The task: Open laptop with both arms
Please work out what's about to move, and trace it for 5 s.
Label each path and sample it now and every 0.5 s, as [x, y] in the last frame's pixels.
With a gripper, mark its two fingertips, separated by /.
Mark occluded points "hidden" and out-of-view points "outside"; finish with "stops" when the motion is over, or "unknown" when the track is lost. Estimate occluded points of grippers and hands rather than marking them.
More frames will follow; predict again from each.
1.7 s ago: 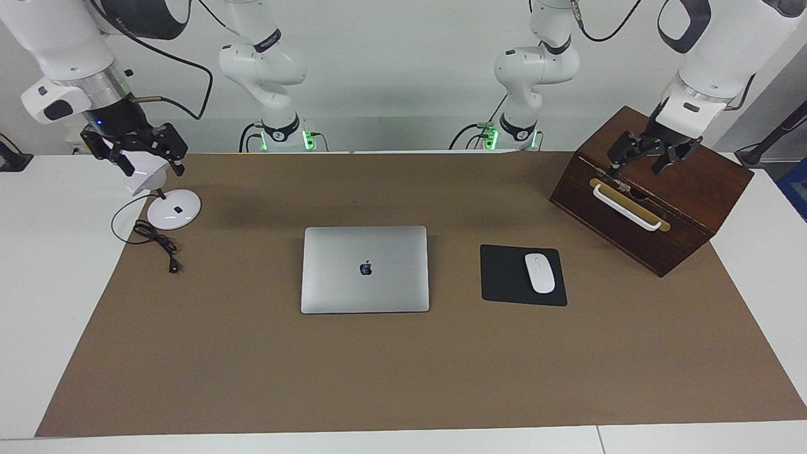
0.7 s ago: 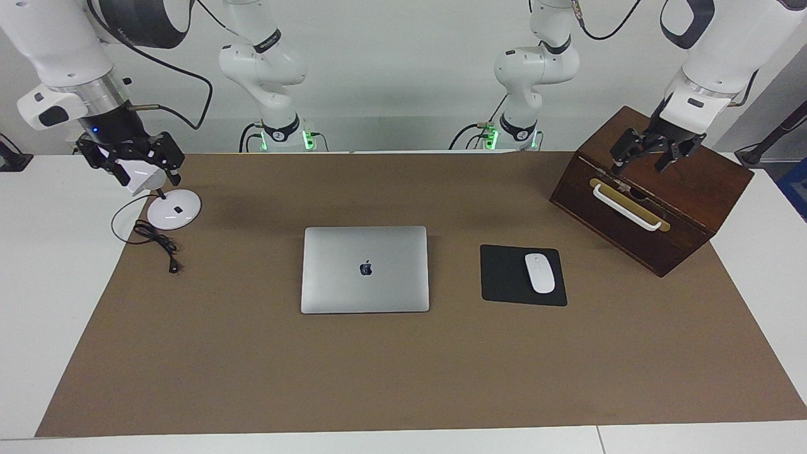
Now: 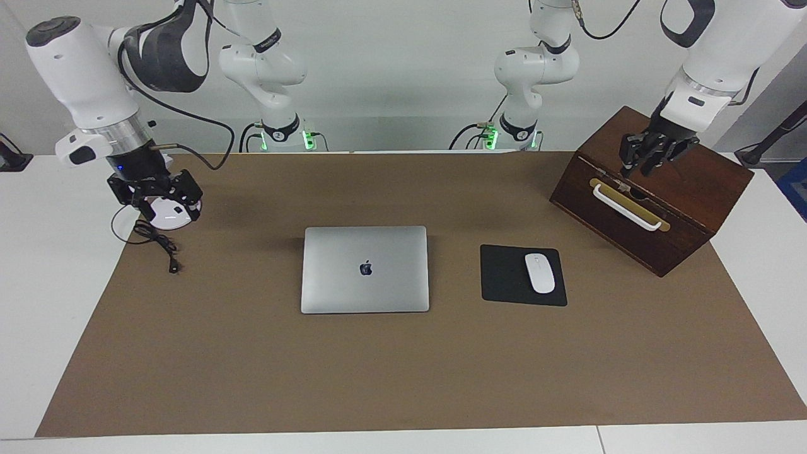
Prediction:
robot's left gripper: [625, 174]/[646, 172] [628, 174]/[628, 174] [595, 191]/[595, 191] [551, 199]/[551, 199] [507, 212]/[508, 212] [477, 219]/[477, 219] [458, 227]/[459, 227] [446, 228]/[446, 228] [437, 236]/[437, 236] [431, 244]/[431, 244] [427, 249]/[428, 249]
robot's right gripper: [153, 218]/[194, 218] [180, 218]/[216, 218] [218, 217]/[249, 216] [268, 204]/[291, 205] [312, 195]/[332, 198] [325, 200]/[346, 201] [337, 210]/[357, 212] [341, 217]/[362, 220] [341, 218]/[362, 221] stops

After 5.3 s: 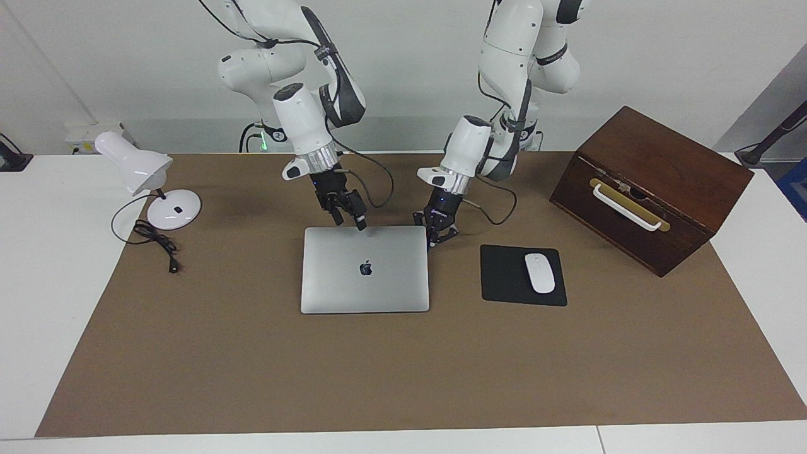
robot's right gripper: [341, 224]/[362, 229] [341, 225]/[362, 229] [341, 226]/[362, 230] [342, 226]/[363, 230] [342, 231]/[363, 236] [342, 233]/[363, 238] [341, 234]/[362, 240] [341, 239]/[362, 245] [338, 252]/[360, 258] [339, 255]/[361, 262] [331, 263]/[356, 269]

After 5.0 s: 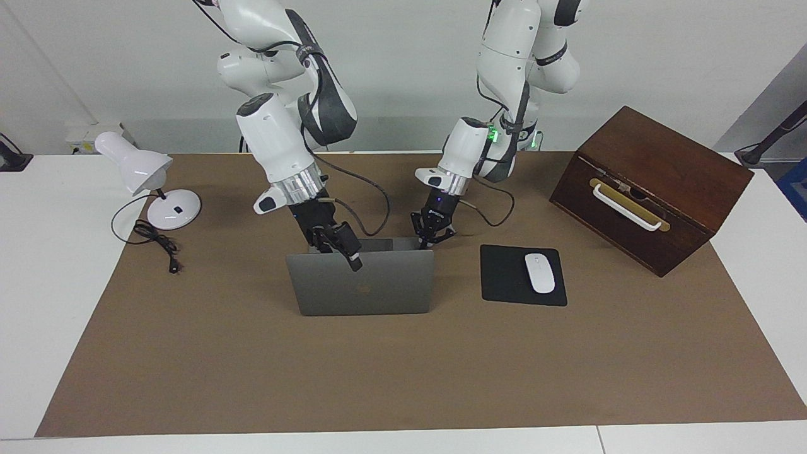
robot's left gripper: [421, 254]/[421, 254] [421, 254]/[421, 254] [421, 254]/[421, 254] [421, 254]/[421, 254] [421, 254]/[421, 254] [413, 253]/[414, 254] [408, 243]/[408, 243] [421, 224]/[421, 224] [481, 198]/[481, 198] [550, 175]/[552, 175] [598, 162]/[632, 162]
robot's right gripper: [332, 262]/[357, 269] [322, 271]/[348, 277] [314, 276]/[342, 281] [308, 278]/[336, 284] [302, 259]/[331, 267] [256, 209]/[292, 214] [152, 171]/[197, 171] [114, 173]/[165, 171] [149, 174]/[199, 170] [148, 174]/[198, 170] [153, 167]/[202, 163]

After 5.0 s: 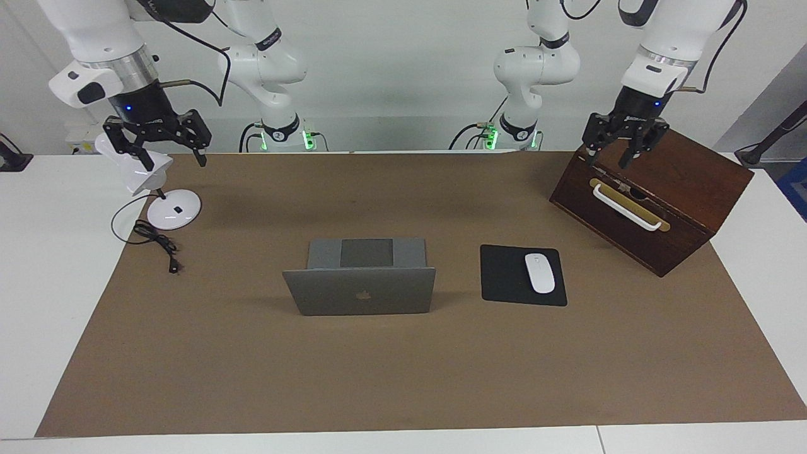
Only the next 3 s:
robot's left gripper: [595, 163]/[627, 164] [615, 151]/[653, 150] [627, 149]/[666, 146] [617, 147]/[655, 144] [615, 150]/[655, 148] stops

